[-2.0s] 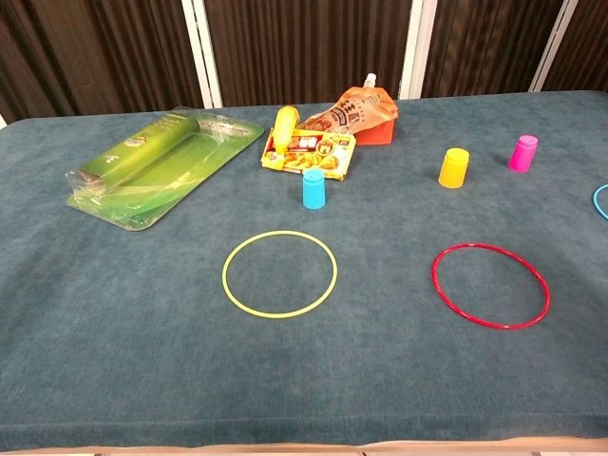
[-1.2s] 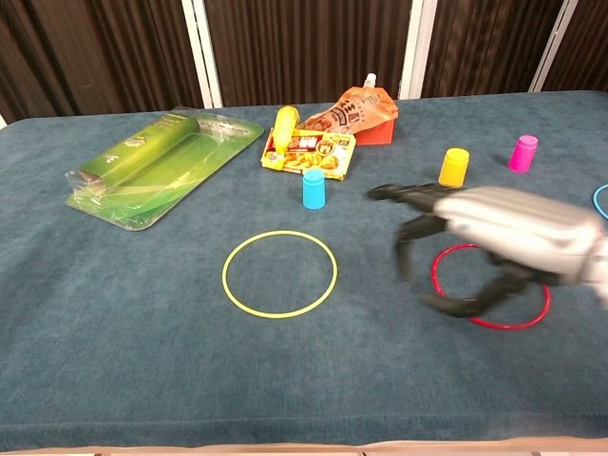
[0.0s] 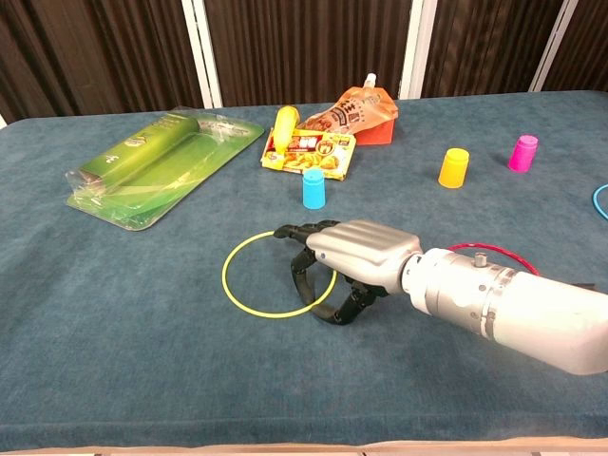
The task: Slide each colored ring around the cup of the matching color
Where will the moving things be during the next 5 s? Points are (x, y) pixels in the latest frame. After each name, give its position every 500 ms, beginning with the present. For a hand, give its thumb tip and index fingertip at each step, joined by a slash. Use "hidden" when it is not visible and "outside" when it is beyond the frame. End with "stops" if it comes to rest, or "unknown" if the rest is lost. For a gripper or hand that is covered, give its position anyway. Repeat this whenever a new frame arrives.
yellow ring: (279, 275) (282, 262) (283, 260) (274, 214) (293, 164) (281, 207) stops
right robot hand: (313, 308)/(311, 303) (311, 311)/(310, 305) (313, 307)/(311, 301) (302, 263)/(299, 257) (313, 208)/(311, 202) (312, 210)/(290, 190) (480, 290)/(444, 263) (558, 322)/(540, 313) (546, 324)/(531, 319) (544, 329)/(530, 322) (542, 331)/(534, 328)

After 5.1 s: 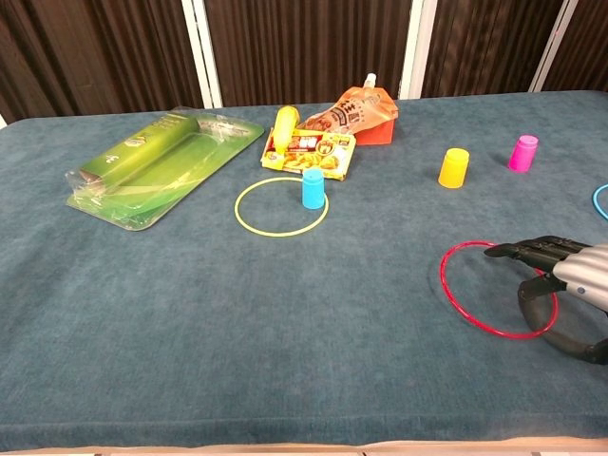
red ring: (499, 290) (497, 290) (491, 282) (471, 221) (454, 155) (455, 157) (460, 183) (465, 197) stops
right robot hand: (541, 332)/(535, 329) (539, 333)/(533, 330) (533, 325)/(528, 322) (509, 264)/(505, 260) (482, 193)/(479, 188) (481, 174)/(478, 169) (522, 186)/(504, 165) (578, 203)/(537, 154) outside outside outside

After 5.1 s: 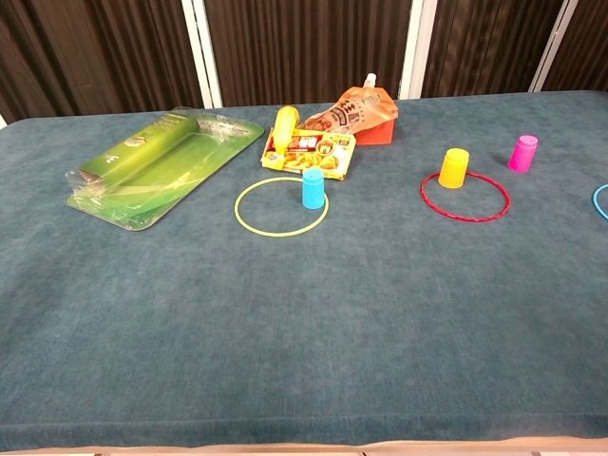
blue ring: (606, 210) (606, 210) (606, 210) (606, 210) (606, 209) (606, 209) (606, 209) hidden (606, 210) (606, 203) (606, 167)

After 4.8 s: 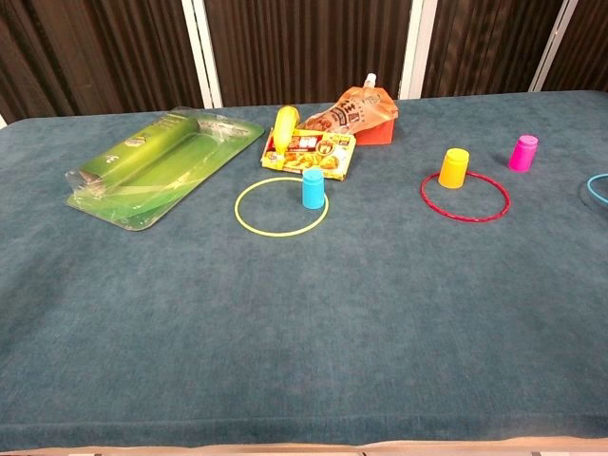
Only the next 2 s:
blue ring: (606, 195) (606, 126) (537, 114) (541, 156) (535, 172)
right robot hand: outside outside (555, 134)/(555, 128) (562, 165)/(558, 160) outside

